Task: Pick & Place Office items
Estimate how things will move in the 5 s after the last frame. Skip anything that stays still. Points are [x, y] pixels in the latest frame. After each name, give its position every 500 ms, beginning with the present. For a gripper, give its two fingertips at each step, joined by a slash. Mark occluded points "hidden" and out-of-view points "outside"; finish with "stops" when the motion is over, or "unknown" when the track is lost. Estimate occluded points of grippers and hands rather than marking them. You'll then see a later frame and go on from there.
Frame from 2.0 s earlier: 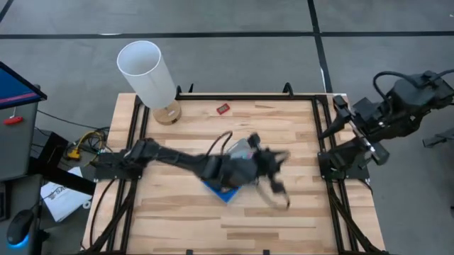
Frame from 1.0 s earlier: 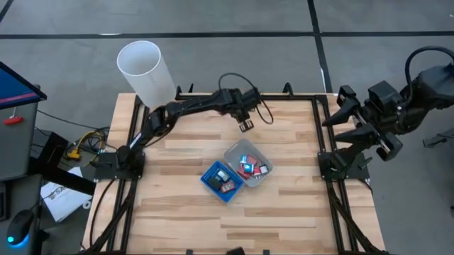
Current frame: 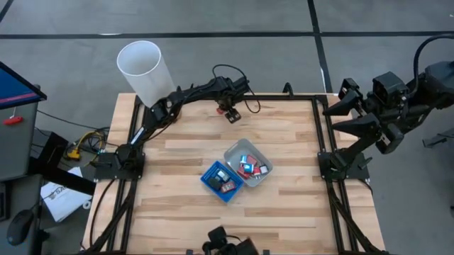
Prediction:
small red eraser: [223, 109] [223, 109] [223, 109] [223, 109] [223, 109] [223, 109] [223, 110] [225, 112] [228, 115] [231, 115] [232, 115]
robot's left gripper: [226, 107]/[230, 115] [220, 103]/[223, 111] [220, 104]/[224, 114] [220, 104]/[225, 113] [220, 106]/[224, 115] [220, 107]/[225, 115] [220, 109]/[225, 116] [220, 111]/[224, 116] [224, 116]/[229, 121] [227, 117]/[234, 121] [232, 113]/[237, 118]
robot's right gripper: [331, 126]/[322, 114] [324, 128]/[317, 115] [324, 127]/[317, 114] [321, 126]/[314, 114] [320, 125]/[312, 113] [320, 124]/[313, 112] [317, 125]/[310, 113] [323, 127]/[314, 115] [323, 128]/[314, 115] [326, 134]/[316, 120] [332, 140]/[321, 126]

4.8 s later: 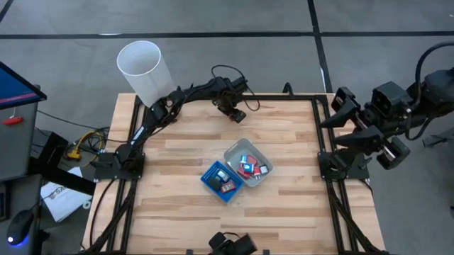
robot's left gripper: [229, 116]/[235, 121] [233, 115]/[239, 119] [237, 117]/[244, 119] [264, 107]/[270, 106] [255, 105]/[259, 103] [246, 113]/[247, 112] [242, 115]/[242, 115] [230, 101]/[230, 101] [224, 119]/[224, 119] [230, 113]/[230, 113] [233, 112]/[233, 112]
robot's right gripper: [332, 140]/[321, 127] [331, 139]/[320, 124] [333, 137]/[322, 123] [336, 139]/[324, 125] [345, 145]/[332, 130] [353, 164]/[338, 147] [373, 174]/[355, 156] [386, 184]/[367, 165] [396, 183]/[377, 162] [376, 185]/[362, 164] [377, 183]/[363, 162]

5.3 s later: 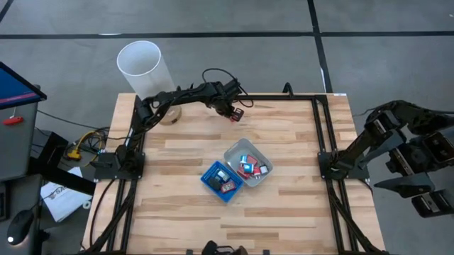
robot's left gripper: [230, 115]/[230, 115] [250, 106]/[250, 106] [252, 113]/[252, 113] [255, 110]/[255, 110] [256, 110]/[256, 110] [271, 109]/[271, 109] [239, 106]/[239, 106] [231, 119]/[231, 119] [231, 119]/[231, 119] [232, 120]/[232, 120] [237, 131]/[237, 131]
robot's right gripper: [377, 183]/[363, 162] [373, 178]/[361, 157] [369, 169]/[358, 148] [361, 160]/[351, 140] [358, 155]/[349, 135] [358, 157]/[348, 137] [356, 157]/[348, 137] [348, 160]/[340, 139] [338, 164]/[332, 144] [332, 159]/[327, 139] [314, 150]/[314, 132]

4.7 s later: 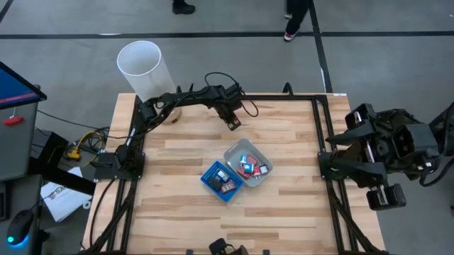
robot's left gripper: [232, 121]/[232, 121] [240, 138]/[240, 138] [205, 137]/[205, 137] [201, 144]/[201, 144] [201, 144]/[201, 144] [201, 144]/[201, 144] stops
robot's right gripper: [331, 159]/[326, 139] [309, 132]/[316, 119] [276, 117]/[282, 109] [243, 122]/[246, 117] [228, 115]/[234, 112] [233, 109]/[233, 109] [235, 117]/[235, 117] [233, 118]/[233, 118] [235, 117]/[235, 117] [247, 127]/[247, 127] [240, 118]/[240, 118]

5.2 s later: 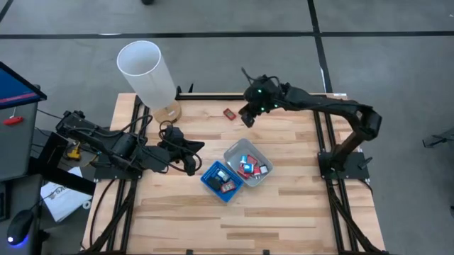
robot's left gripper: [205, 143]/[205, 143] [207, 143]/[207, 143] [207, 142]/[207, 142] [208, 142]/[208, 142] [208, 142]/[208, 142] [208, 142]/[208, 142] [209, 154]/[210, 155] [233, 122]/[237, 126] [233, 113]/[237, 116] [225, 108]/[230, 111] [219, 108]/[221, 109]
robot's right gripper: [239, 113]/[240, 111] [231, 120]/[231, 120] [231, 114]/[231, 114] [234, 116]/[234, 116] [242, 120]/[242, 120] [230, 113]/[230, 113] [247, 115]/[247, 115] [300, 116]/[300, 114] [307, 115]/[306, 111] stops

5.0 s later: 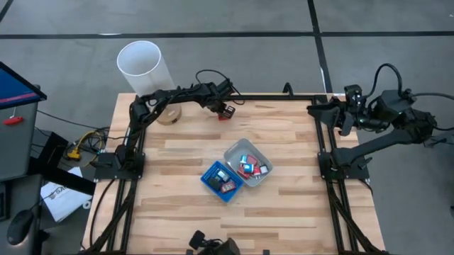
small red eraser: [224, 116] [224, 118] [225, 120] [227, 123] [228, 124] [227, 126] [227, 128] [226, 130] [225, 134] [219, 143] [219, 143]
robot's left gripper: [219, 108]/[221, 109] [219, 110]/[219, 110] [218, 125]/[218, 125] [226, 119]/[226, 119] [229, 117]/[229, 117] [222, 123]/[222, 123] [223, 133]/[223, 133] [223, 127]/[223, 127] [224, 134]/[224, 134] [219, 138]/[219, 138] [210, 134]/[217, 138]
robot's right gripper: [307, 112]/[306, 108] [305, 114]/[303, 110] [305, 115]/[303, 111] [307, 120]/[305, 115] [308, 118]/[306, 113] [306, 120]/[305, 114] [307, 132]/[304, 125] [312, 130]/[310, 123] [311, 131]/[308, 124] [309, 140]/[306, 133] [319, 136]/[315, 128]

